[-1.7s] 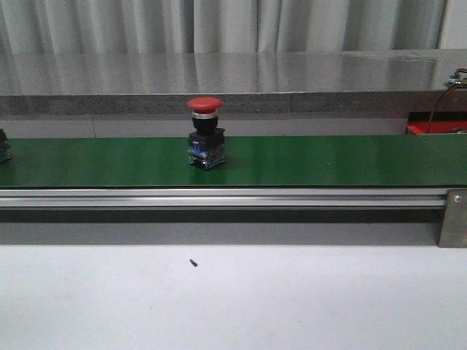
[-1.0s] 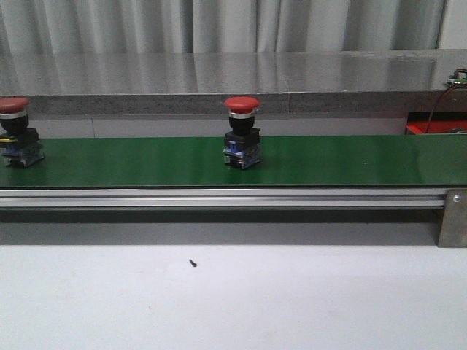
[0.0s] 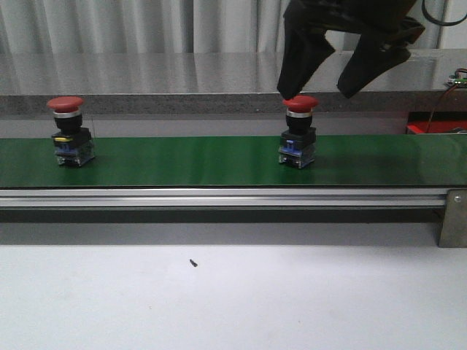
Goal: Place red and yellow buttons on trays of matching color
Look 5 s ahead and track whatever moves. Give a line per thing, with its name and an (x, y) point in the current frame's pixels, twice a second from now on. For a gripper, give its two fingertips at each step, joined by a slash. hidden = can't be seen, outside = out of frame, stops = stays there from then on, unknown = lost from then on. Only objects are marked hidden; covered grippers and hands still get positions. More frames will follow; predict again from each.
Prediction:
red push button with yellow tab: (71, 131) (99, 131) (127, 131) (154, 131) (181, 131) (208, 131) (238, 130) (266, 130) (292, 130) (338, 101) (413, 67)
robot's right gripper: (296, 95)/(342, 96) (314, 119)/(338, 118) (449, 43)/outside outside outside outside (397, 63)/(433, 68) (301, 85)/(334, 86) (279, 121)/(308, 119) (301, 103)/(322, 104) (437, 39)/(458, 42)

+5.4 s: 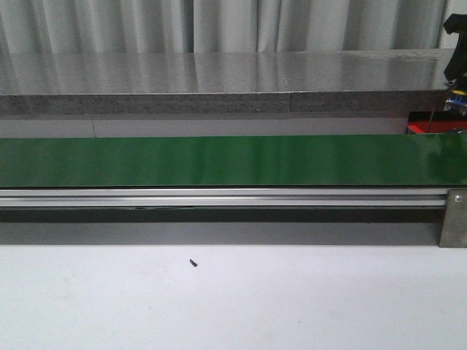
red push button with yellow tab: (458, 91) (457, 118) (461, 124) stops
robot's right gripper: (454, 76)/outside (449, 109)/outside (446, 111)/outside (464, 20)/outside outside outside outside stops

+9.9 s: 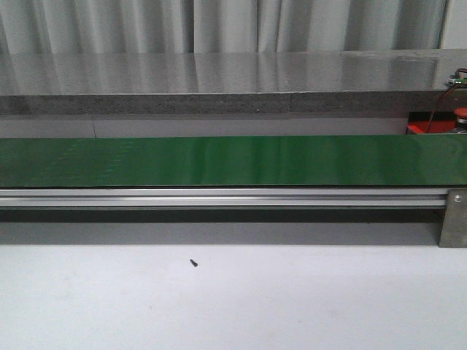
red push button with blue base: hidden hidden hidden (4, 140) (23, 138) (45, 137) (72, 137) (101, 136) (129, 136) (158, 136) (186, 136)

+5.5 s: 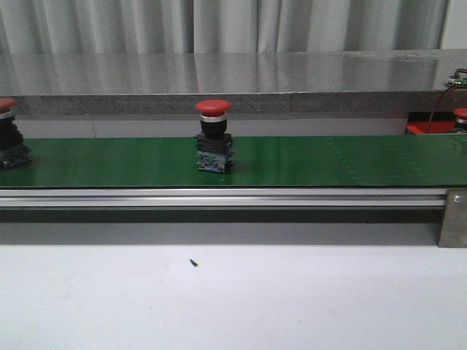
red push button with blue base: (214, 136) (244, 136) (274, 136) (306, 128) (340, 117) hidden hidden hidden hidden hidden hidden
red push button with yellow tab: (9, 133) (35, 133) (61, 133) (88, 133) (114, 132) (142, 132) (169, 132) (197, 132) (225, 131) (254, 131) (282, 131)
robot's right gripper: outside outside (418, 43)/(462, 52) (316, 89)/(354, 93) (316, 130)/(339, 131) (409, 50)/(431, 54) outside outside outside outside (417, 83)/(451, 85)

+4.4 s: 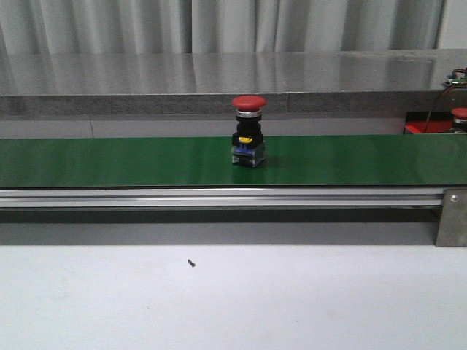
red push button with yellow tab: (249, 131) (277, 131) (306, 131) (334, 131) (361, 134) (442, 68) hidden hidden hidden hidden hidden
robot's right gripper: outside (440, 74)/outside (352, 91)/(384, 90) (329, 124)/(359, 121) (336, 128)/(357, 126) (411, 57)/(433, 58) outside outside outside outside outside

